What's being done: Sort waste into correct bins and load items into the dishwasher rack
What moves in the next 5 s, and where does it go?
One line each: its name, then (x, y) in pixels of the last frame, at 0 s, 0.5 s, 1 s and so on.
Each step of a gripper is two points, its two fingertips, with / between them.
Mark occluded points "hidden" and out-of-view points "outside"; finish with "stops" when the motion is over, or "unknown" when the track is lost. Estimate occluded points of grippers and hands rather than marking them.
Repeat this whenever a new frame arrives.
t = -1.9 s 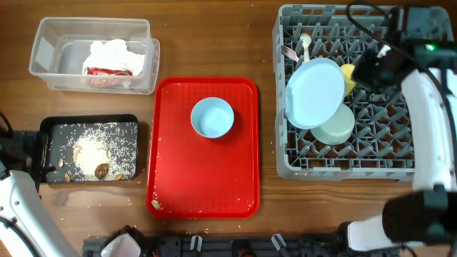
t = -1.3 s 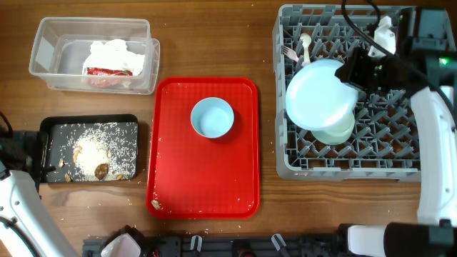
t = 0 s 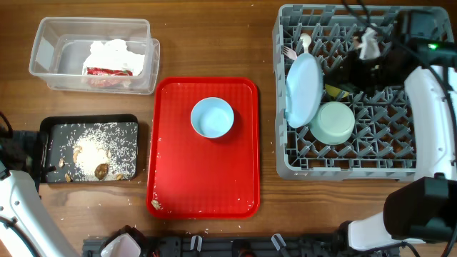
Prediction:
light blue plate: (304, 91) (304, 102) stops
light blue bowl: (212, 117) (212, 117) (212, 117) (212, 117) (212, 117) (212, 117) (211, 118) (333, 50) (379, 35) (393, 30) (382, 32)
robot's right gripper: (323, 79)/(323, 79) (308, 82)/(308, 82) (302, 81)/(318, 81) (224, 110)/(241, 105) (183, 122)/(201, 112) (182, 131)/(197, 123) (194, 132)/(194, 132) (288, 30)/(289, 31) (402, 35)/(402, 35) (408, 18)/(408, 18) (384, 22)/(384, 22)

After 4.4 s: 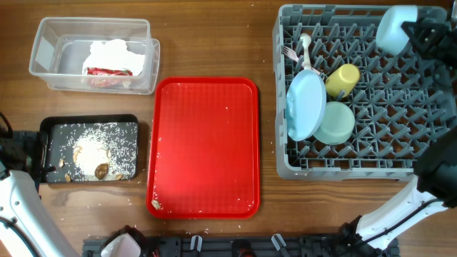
light blue bowl: (396, 29) (384, 32) (375, 33) (374, 33) (376, 32) (404, 45) (427, 57) (423, 56) stops
robot's right gripper: (405, 23)/(405, 23) (388, 19)/(388, 19) (385, 20)/(385, 21) (386, 15)/(386, 15) (385, 18)/(384, 19) (411, 16)/(409, 21) (417, 10)/(411, 24) (421, 18)/(434, 31) (411, 41)/(425, 50) (400, 40)/(411, 47) (401, 39)/(410, 46)

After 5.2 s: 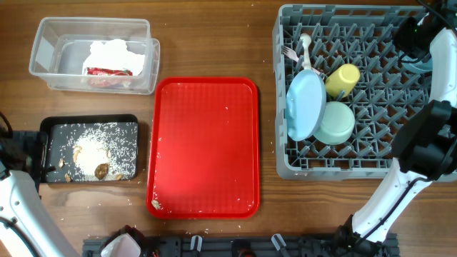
light blue bowl: (419, 56) (391, 29) (358, 16) (361, 25) (374, 37) (370, 47) (369, 48) (366, 51) (363, 54) stops
robot's right gripper: (403, 43)/(405, 45) (392, 17)/(392, 17) (364, 4)/(364, 5) (374, 23)/(374, 23) (406, 23)/(409, 34) outside/(380, 2) (376, 32)/(380, 34) (385, 40)/(386, 40) (388, 60)/(390, 61) (371, 108)/(372, 108) (338, 134)/(371, 159)

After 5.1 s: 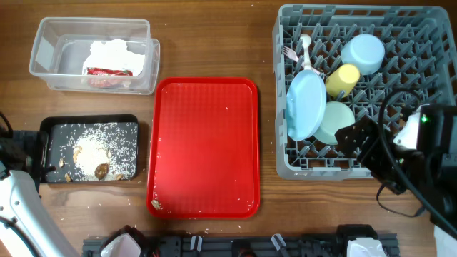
robot's left gripper: (30, 193)/(36, 149) (30, 193)/(36, 149) (30, 193)/(36, 149) (30, 193)/(36, 149) (30, 193)/(36, 149) (30, 193)/(36, 149) (30, 193)/(36, 149) (30, 193)/(36, 149) (30, 193)/(36, 149) (32, 201)/(39, 156) (81, 175)/(98, 140)
robot's right gripper: (338, 133)/(370, 159) (346, 119)/(379, 141) (327, 126)/(358, 128) (318, 137)/(349, 129) (318, 133)/(349, 126) (328, 130)/(362, 131) stops

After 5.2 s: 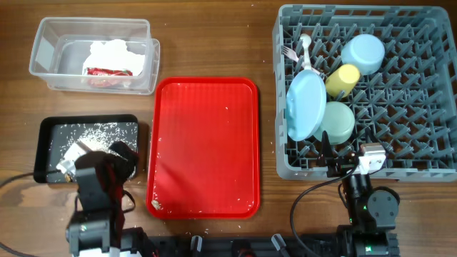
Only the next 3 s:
robot's left gripper: (100, 172)/(122, 145) (115, 160)/(144, 146) (110, 141)/(142, 133) (112, 141)/(144, 133) (116, 139)/(149, 134) stops

